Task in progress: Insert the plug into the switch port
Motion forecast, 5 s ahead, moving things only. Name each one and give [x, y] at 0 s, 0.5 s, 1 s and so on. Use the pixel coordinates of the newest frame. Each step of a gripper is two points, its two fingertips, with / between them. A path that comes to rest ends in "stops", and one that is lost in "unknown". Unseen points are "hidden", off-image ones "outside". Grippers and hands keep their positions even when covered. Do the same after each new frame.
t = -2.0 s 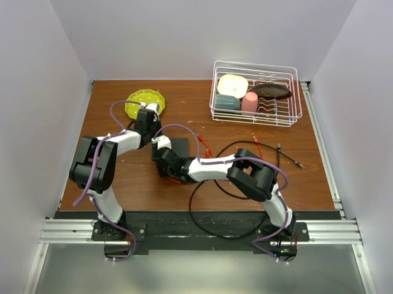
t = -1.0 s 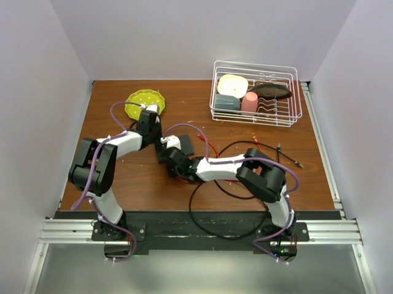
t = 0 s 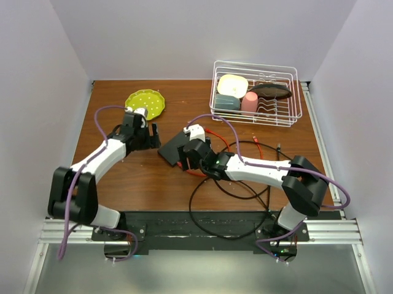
red ethernet cable: [230, 178] [231, 178] [231, 176] [227, 169] [225, 178] [225, 178] [225, 178] [225, 178] [228, 175] stops
red ethernet cable: [229, 163] [231, 164] [233, 164] [236, 165] [235, 165] [235, 165] [235, 165] [238, 165] [236, 159] [236, 156] [235, 156]
robot's left gripper: [142, 146]/[159, 144] [144, 136]/[162, 135] [144, 136]/[163, 135] [151, 126]/[168, 130] [172, 129]/[179, 138] [185, 140]/[188, 149] [181, 134]/[188, 140] [162, 126]/[176, 126] [155, 139]/[171, 137] [160, 141]/[175, 140] [165, 144]/[179, 144]
robot's right gripper: [184, 160]/[201, 154] [201, 157]/[215, 154] [208, 158]/[208, 158] [203, 151]/[203, 151] [200, 158]/[200, 158] [198, 156]/[198, 156] [197, 152]/[197, 152] [203, 159]/[203, 159] [203, 141]/[203, 141] [200, 140]/[200, 140] [194, 143]/[194, 143]

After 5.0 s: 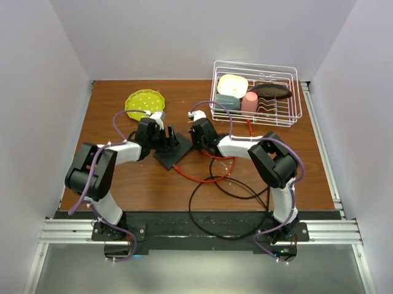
black network switch: [174, 151] [172, 155] [171, 158] stops
red ethernet cable: [227, 174] [225, 175] [223, 177] [220, 183] [220, 184] stops
red ethernet cable: [235, 156] [236, 160] [234, 165] [222, 176] [217, 179] [217, 179] [216, 180] stops
robot's left gripper: [165, 144]/[179, 144] [163, 150]/[176, 150] [163, 150]/[176, 150] [163, 154]/[176, 154] [163, 154]/[176, 155] [164, 153]/[177, 154] [165, 152]/[178, 153] stops
robot's right gripper: [194, 143]/[194, 143] [193, 150]/[194, 150] [199, 152]/[199, 152] [191, 174]/[191, 174] [189, 176]/[189, 176] [188, 176]/[188, 176] [187, 178]/[187, 178] [186, 177]/[186, 177] [186, 179]/[186, 179] [185, 178]/[185, 178] [183, 180]/[183, 180]

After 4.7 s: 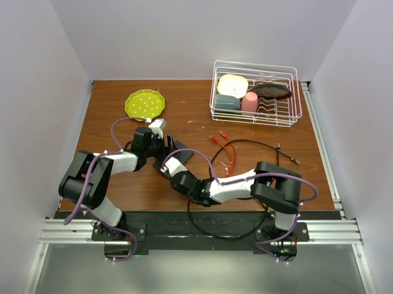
black network switch: [173, 159] [173, 159] [174, 160] [173, 162] [173, 165] [173, 167] stops
red ethernet cable: [217, 185] [217, 185] [217, 186] [215, 190] [213, 192] stops
red ethernet cable: [215, 181] [213, 183] [210, 188] [207, 193] [206, 196] [206, 196] [214, 190] stops
robot's left gripper: [167, 151]/[179, 152] [168, 151]/[179, 152] [169, 150]/[179, 152] [172, 152]/[180, 154] [172, 153]/[180, 154] [171, 155]/[178, 156] [163, 160]/[173, 160] stops

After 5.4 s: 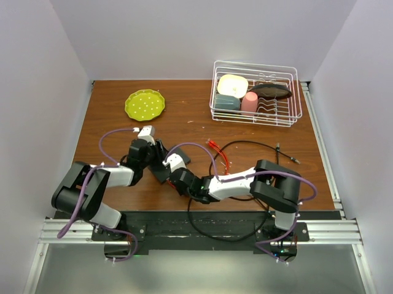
black network switch: [170, 165] [168, 157] stops
red ethernet cable: [211, 194] [209, 192] [209, 192] [209, 192] [209, 191] [211, 190] [214, 185] [216, 179] stops
red ethernet cable: [212, 189] [207, 186] [207, 186] [207, 186] [207, 185] [208, 183] [212, 179] [215, 175] stops
robot's left gripper: [163, 156]/[171, 155] [178, 160]/[178, 160] [178, 160]/[179, 160] [162, 153]/[170, 151] [149, 136]/[165, 134] [153, 149]/[166, 147] [150, 158]/[163, 156] [141, 111]/[160, 110] [155, 133]/[171, 131] [160, 131]/[176, 130] [161, 130]/[177, 130]
robot's right gripper: [177, 181]/[177, 181] [169, 173]/[169, 173] [169, 173]/[172, 172] [172, 172]/[187, 165] [178, 164]/[194, 160] [171, 166]/[186, 163] [171, 162]/[187, 159] [202, 140]/[221, 140] [247, 140]/[266, 145] [270, 149]/[286, 158] [269, 153]/[282, 160]

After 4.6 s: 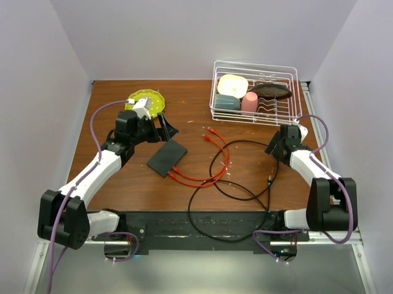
red ethernet cable: [216, 179] [216, 179] [216, 179] [217, 176] [221, 170] [222, 173] [221, 174] [220, 174] stops
black ethernet cable: [247, 167] [247, 167] [245, 166] [249, 154] [270, 124] [279, 125] [273, 132] [252, 151] [241, 161] [238, 162] [236, 162]
robot's left gripper: [161, 131]/[177, 131] [161, 130]/[177, 130] [160, 130]/[177, 130] [160, 129]/[177, 129] [162, 126]/[178, 126] [163, 126]/[179, 126] [163, 126]/[179, 126] [163, 127]/[179, 127] [170, 128]/[184, 129] [185, 132]/[194, 135] [194, 138]/[202, 139]
robot's right gripper: [270, 152]/[286, 160] [268, 154]/[281, 161] [271, 157]/[271, 157] [271, 135]/[271, 135] [314, 95]/[314, 95] [336, 87]/[336, 87] [316, 78]/[316, 78] [242, 120]/[242, 120] [215, 155]/[215, 155] [207, 152]/[207, 152] [204, 154]/[204, 154]

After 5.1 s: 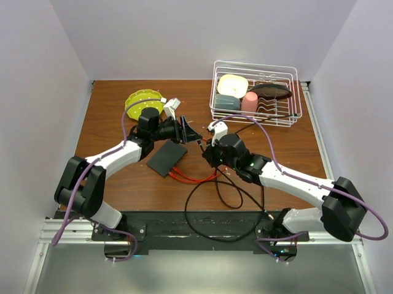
robot's left gripper: [195, 136]/[202, 137] [197, 136]/[202, 136] [200, 137]/[201, 137] [199, 135]/[199, 135] [193, 134]/[193, 135] [192, 141]/[192, 141] [192, 141]/[192, 142] [191, 142]/[191, 143] [191, 142]/[191, 143] [191, 141]/[191, 142] [179, 122]/[189, 137]
robot's right gripper: [203, 155]/[203, 155] [202, 157]/[202, 157] [201, 158]/[201, 158] [196, 155]/[207, 150] [196, 152]/[206, 145] [191, 154]/[198, 146] [189, 152]/[191, 150] [190, 156]/[193, 151] [190, 154]/[192, 152] stops

